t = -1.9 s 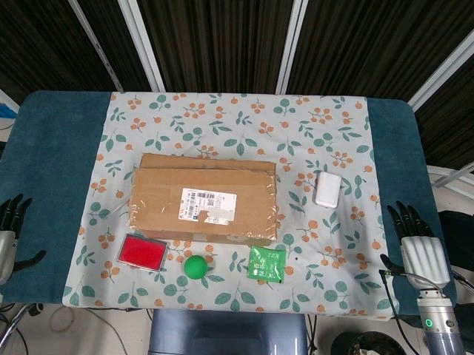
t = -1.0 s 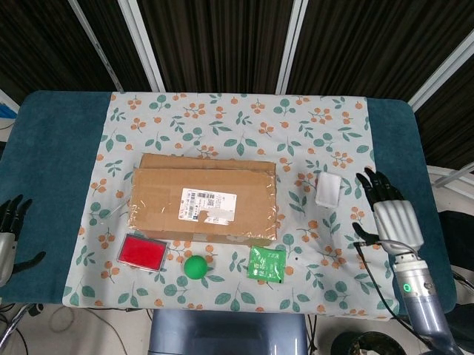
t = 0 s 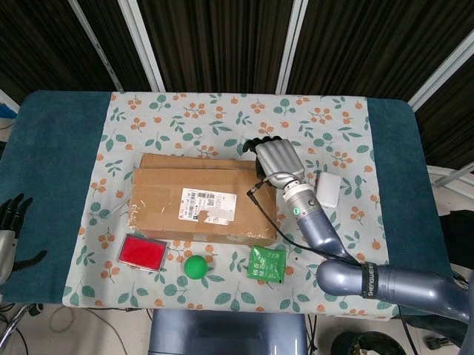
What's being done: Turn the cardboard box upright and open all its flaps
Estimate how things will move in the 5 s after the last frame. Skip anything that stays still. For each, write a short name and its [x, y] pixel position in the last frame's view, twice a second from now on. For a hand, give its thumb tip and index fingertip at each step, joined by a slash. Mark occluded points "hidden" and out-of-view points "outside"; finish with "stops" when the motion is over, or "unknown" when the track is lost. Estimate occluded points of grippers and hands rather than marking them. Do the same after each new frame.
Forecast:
brown cardboard box: [204, 200] [204, 200] [204, 200] [204, 200] [204, 200] [204, 200] [204, 200] [203, 201] [202, 204] [202, 206] [201, 212]
green tea packet: [267, 264] [267, 264] [267, 264] [267, 264] [267, 264] [267, 264] [267, 264] [268, 266] [269, 271] stops
right robot hand: [259, 169]/[244, 150] [253, 176]/[240, 162] [247, 181]/[236, 168] [241, 183]/[229, 168] [232, 185]/[221, 172] [231, 192]/[221, 179] [233, 201]/[224, 191] [229, 211]/[221, 204] [220, 221]/[213, 213] [213, 233]/[209, 222] [208, 251]/[204, 237]

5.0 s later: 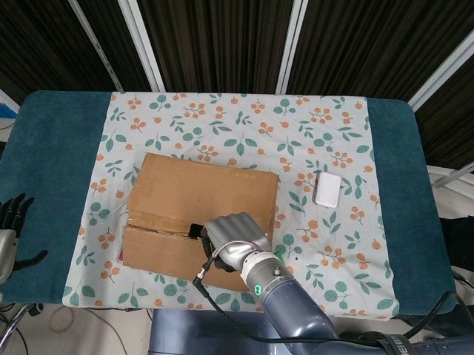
left robot hand: [47, 251]/[33, 198] [46, 252]/[33, 199] [44, 251]/[32, 198] [49, 248]/[40, 195] [82, 234]/[78, 180] [144, 215]/[153, 161] [152, 221]/[164, 169] [157, 214]/[171, 162] [165, 193]/[185, 138] [176, 144]/[194, 93] [182, 132]/[201, 84]
right robot hand: [208, 251]/[204, 237] [238, 233]/[227, 217] [298, 206]/[285, 152] [374, 217]/[379, 166] [395, 229]/[408, 181] [395, 226]/[413, 181] [396, 227]/[415, 182] [397, 226]/[418, 181] [398, 226]/[421, 181] stops

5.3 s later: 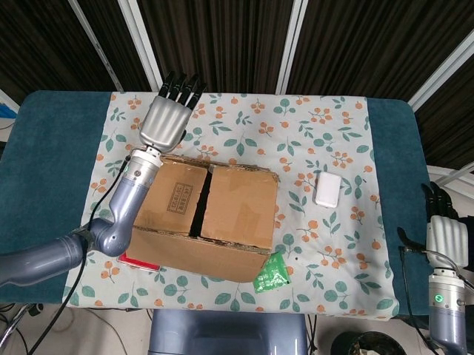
left robot hand: [185, 132]/[206, 84] [153, 167]/[175, 122] [106, 201]/[115, 155] [64, 228]/[60, 180] [58, 230]/[50, 182] [56, 228]/[47, 180] [56, 228]/[47, 180] [57, 229]/[48, 180] [59, 230]/[49, 181] stops
right robot hand: [398, 228]/[422, 184] [395, 231]/[415, 187] [392, 221]/[407, 179] [377, 204]/[381, 167] [308, 179]/[289, 161] [224, 196]/[211, 190] [205, 203]/[191, 196] [202, 205]/[191, 199] [208, 205]/[200, 201] [213, 205]/[206, 200] [215, 202]/[208, 195]

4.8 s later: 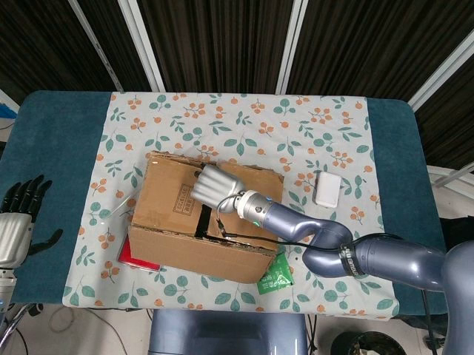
right robot hand: [213, 203]/[207, 197] [219, 199]/[212, 191] [231, 190]/[223, 182] [239, 187]/[231, 179] [245, 185]/[237, 178] [250, 183]/[244, 176] [258, 179]/[251, 172] [276, 174]/[264, 166] [302, 174]/[289, 166] [325, 182]/[310, 167] [358, 185]/[344, 151]

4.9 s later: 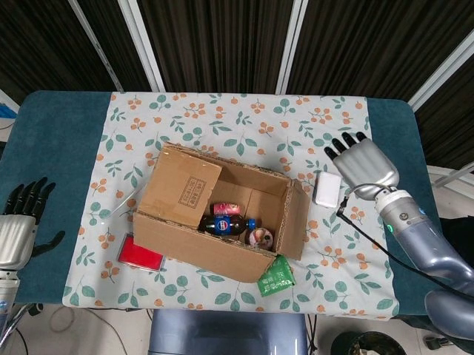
left robot hand: [64, 231]/[55, 183] [76, 228]/[76, 180] [149, 207]/[166, 174] [216, 205]/[241, 188] [226, 220]/[250, 212] [214, 220]/[227, 214] [205, 211]/[217, 202] [186, 196]/[200, 183] [146, 183]/[161, 169] [99, 185]/[116, 167] [65, 198]/[82, 178]
right robot hand: [345, 178]/[326, 149] [408, 212]/[417, 161] [413, 224]/[430, 178] [416, 229]/[438, 185] [417, 229]/[439, 186] [417, 229]/[439, 186] [418, 226]/[441, 185] [416, 227]/[440, 185] [414, 228]/[437, 186] [413, 229]/[435, 188] [413, 230]/[434, 189]

